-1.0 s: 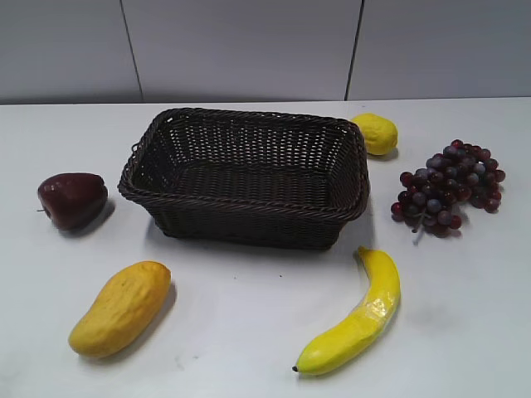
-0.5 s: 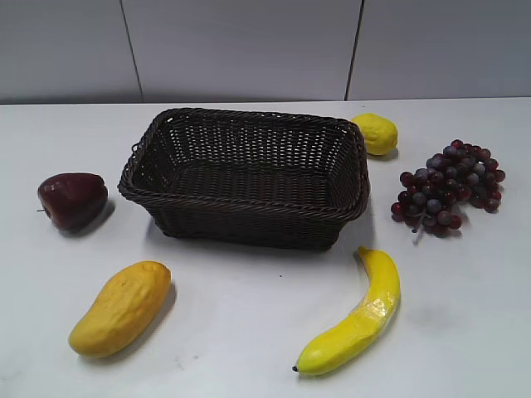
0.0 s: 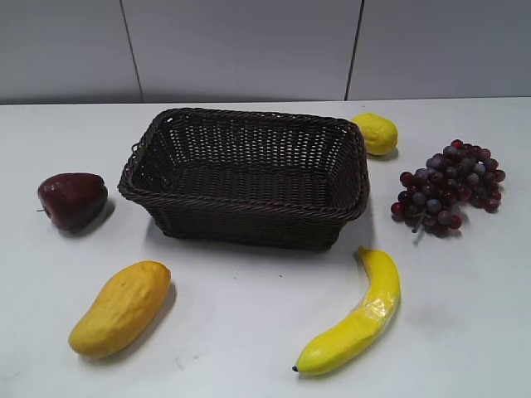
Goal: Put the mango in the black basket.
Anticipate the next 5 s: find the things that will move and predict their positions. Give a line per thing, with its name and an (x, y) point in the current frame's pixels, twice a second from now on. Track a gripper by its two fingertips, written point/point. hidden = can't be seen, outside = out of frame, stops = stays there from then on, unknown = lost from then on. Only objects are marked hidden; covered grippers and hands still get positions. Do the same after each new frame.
orange-yellow mango: (120, 309) (120, 309) (121, 309) (125, 309) (129, 309) (125, 317) (129, 257) (164, 195) (211, 149) (240, 152) (253, 176)
robot's left gripper: outside outside outside (79, 286)/(108, 334) (116, 290)/(144, 330) (122, 313)/(145, 347) (114, 285)/(136, 321) (139, 125)/(158, 162) (212, 119)/(213, 156) (243, 151)/(243, 184) (252, 161)/(253, 200)

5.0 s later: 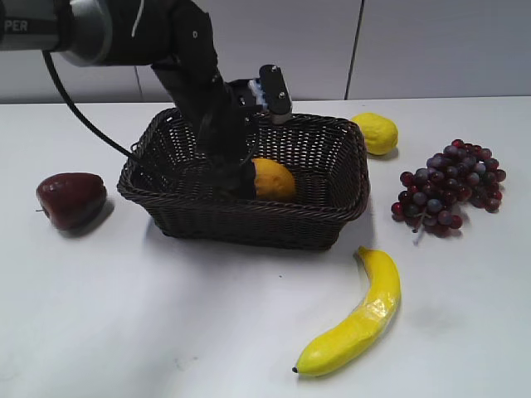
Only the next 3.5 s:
robot's left gripper: (251, 160)/(252, 198) (156, 74)/(180, 107) (33, 44)/(79, 56) outside outside outside stops

